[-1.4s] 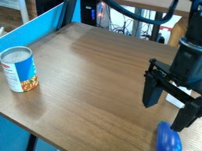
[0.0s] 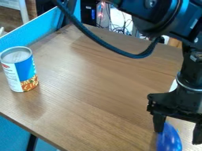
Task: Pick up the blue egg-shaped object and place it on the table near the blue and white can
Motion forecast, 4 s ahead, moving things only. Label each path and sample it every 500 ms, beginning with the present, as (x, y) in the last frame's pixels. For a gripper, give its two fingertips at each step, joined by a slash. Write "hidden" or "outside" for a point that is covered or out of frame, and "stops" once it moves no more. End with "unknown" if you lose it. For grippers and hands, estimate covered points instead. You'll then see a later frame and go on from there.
blue toy eggplant: (169, 141) (176, 143) (164, 143) (112, 108) (83, 92) (78, 91) (62, 94) (59, 98) (61, 100)
black robot gripper: (159, 131)/(197, 143) (163, 146)/(194, 150) (149, 148)/(178, 150) (99, 109)/(120, 124) (73, 94)/(89, 108) (69, 92)/(84, 104) (53, 95)/(69, 107) (50, 98)/(67, 109) (54, 87)/(71, 98)

